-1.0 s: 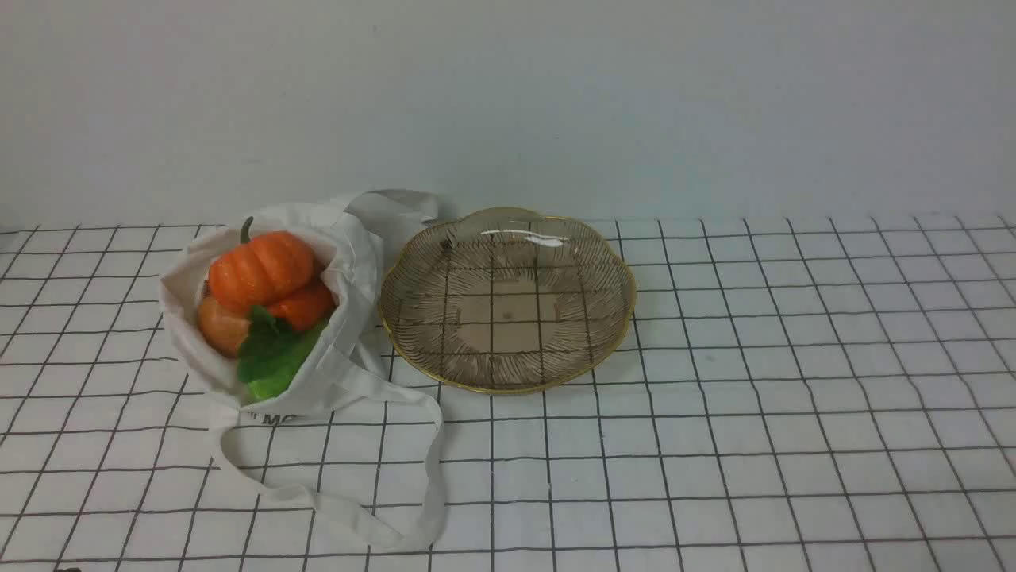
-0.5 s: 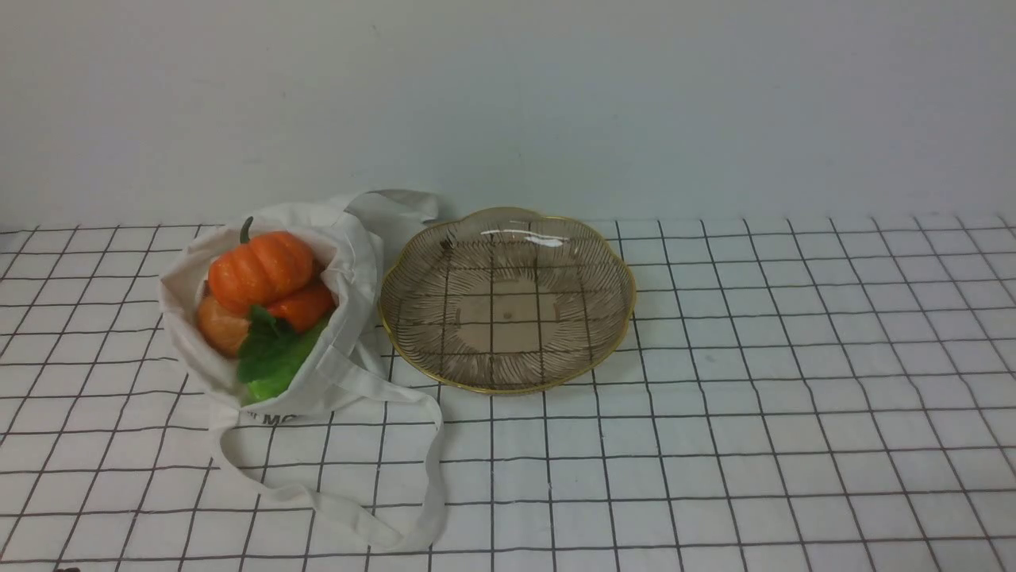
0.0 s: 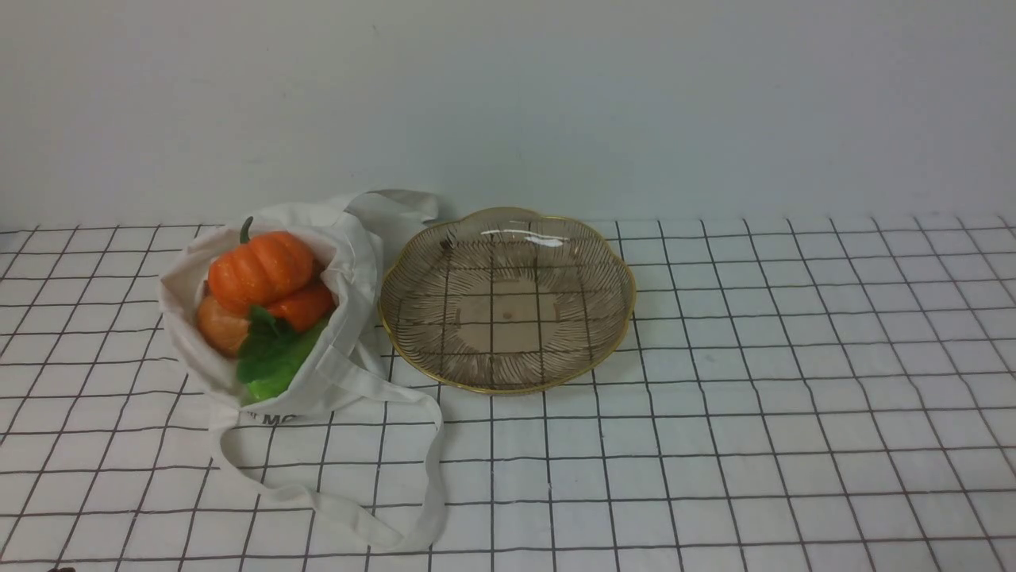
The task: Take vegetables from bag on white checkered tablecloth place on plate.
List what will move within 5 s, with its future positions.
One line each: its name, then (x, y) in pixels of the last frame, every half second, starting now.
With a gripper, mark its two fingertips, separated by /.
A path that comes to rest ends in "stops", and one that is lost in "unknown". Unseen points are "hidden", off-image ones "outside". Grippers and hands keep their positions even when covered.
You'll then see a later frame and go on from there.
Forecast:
small orange pumpkin: (262, 270) (262, 270) (262, 270) (262, 270) (262, 270) (262, 271) (265, 272) (265, 254) (291, 210) (503, 271) (515, 315)
robot's left gripper: outside outside outside (111, 498)/(111, 498) (163, 344)/(182, 340) (197, 262)/(282, 245) (217, 279)/(296, 268) (221, 277)/(286, 268) (237, 184)/(312, 168) (475, 264)/(536, 259) (477, 271)/(541, 268)

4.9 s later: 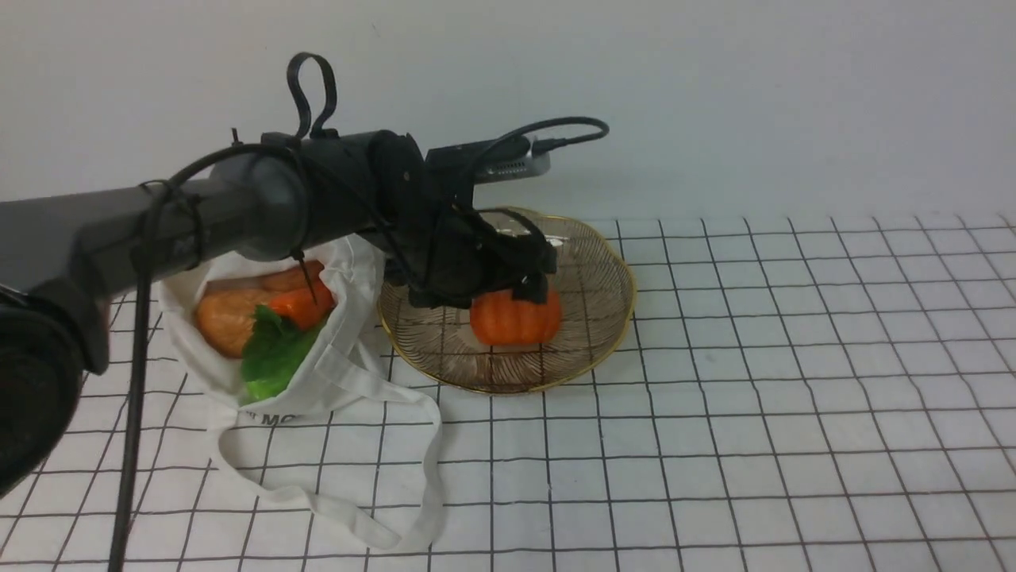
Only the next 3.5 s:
small orange pumpkin: (514, 311) (519, 330) stops
robot's left gripper: (477, 297)/(541, 293) (404, 194)/(434, 200) (251, 391)/(251, 391) (247, 566)/(247, 566) (140, 561)/(140, 561) outside stops

